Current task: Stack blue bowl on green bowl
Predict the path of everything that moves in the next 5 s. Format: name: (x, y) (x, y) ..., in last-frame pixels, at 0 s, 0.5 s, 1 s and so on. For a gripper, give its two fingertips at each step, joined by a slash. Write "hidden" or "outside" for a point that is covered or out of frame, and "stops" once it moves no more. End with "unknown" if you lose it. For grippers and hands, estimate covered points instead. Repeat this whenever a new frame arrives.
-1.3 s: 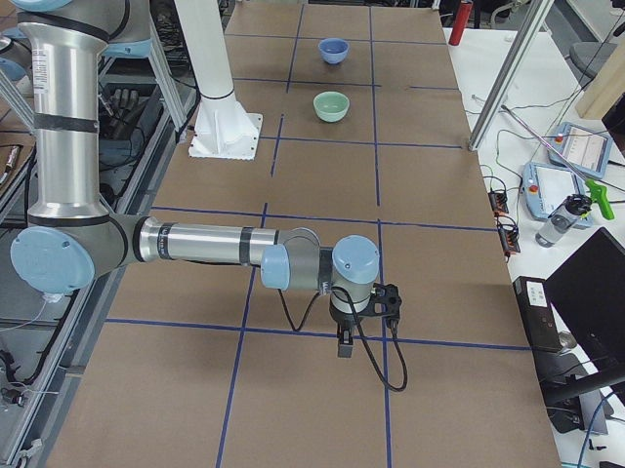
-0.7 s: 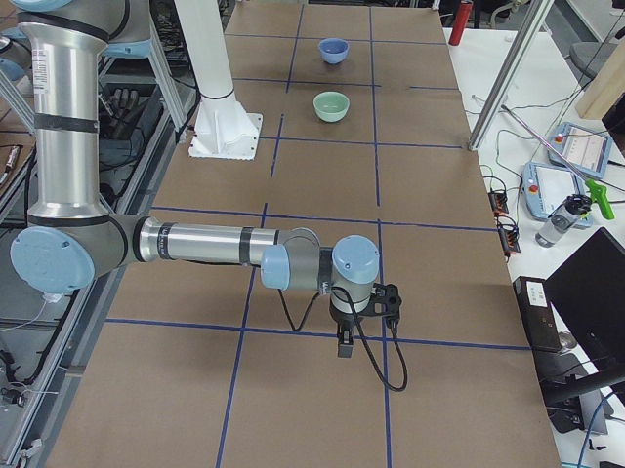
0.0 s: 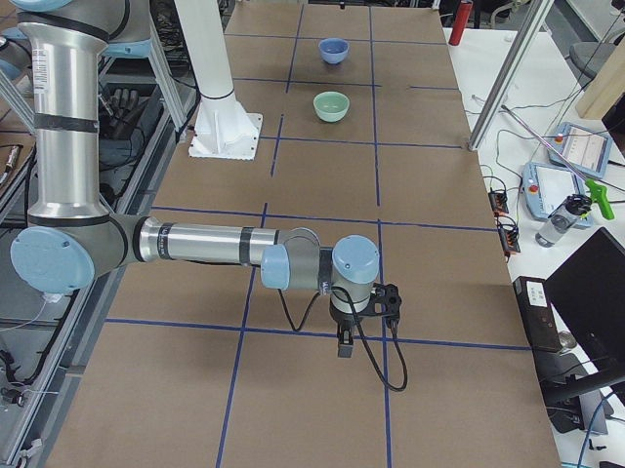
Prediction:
blue bowl: (333, 51) (333, 51) (334, 50) (335, 49) (335, 49) (334, 60) (334, 71) (332, 89) (330, 97) stops
left gripper: (342, 9)/(342, 5) (339, 32)/(339, 27) (337, 41)/(337, 37) (336, 40)/(336, 38) (335, 40)/(335, 38) (332, 51)/(332, 49) (329, 61)/(329, 59) (327, 79)/(327, 77) (323, 88)/(323, 86) (323, 91)/(323, 88) (325, 93)/(324, 89)

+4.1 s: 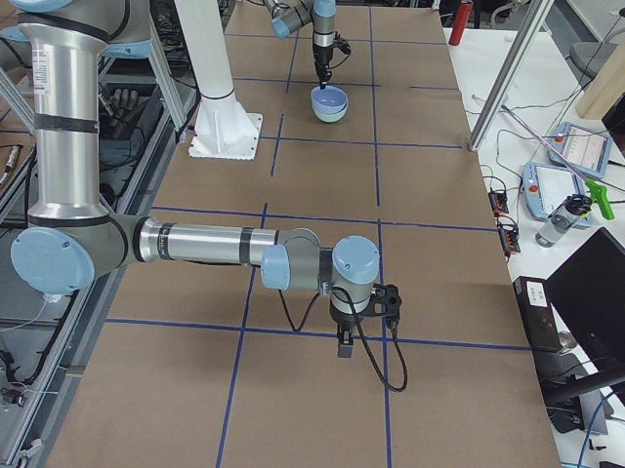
left gripper: (322, 90)/(322, 88) (324, 91)/(323, 88) (325, 93)/(324, 89) (328, 92)/(327, 87) (341, 73)/(340, 68) (349, 48)/(348, 44) (351, 16)/(351, 12) outside outside outside outside

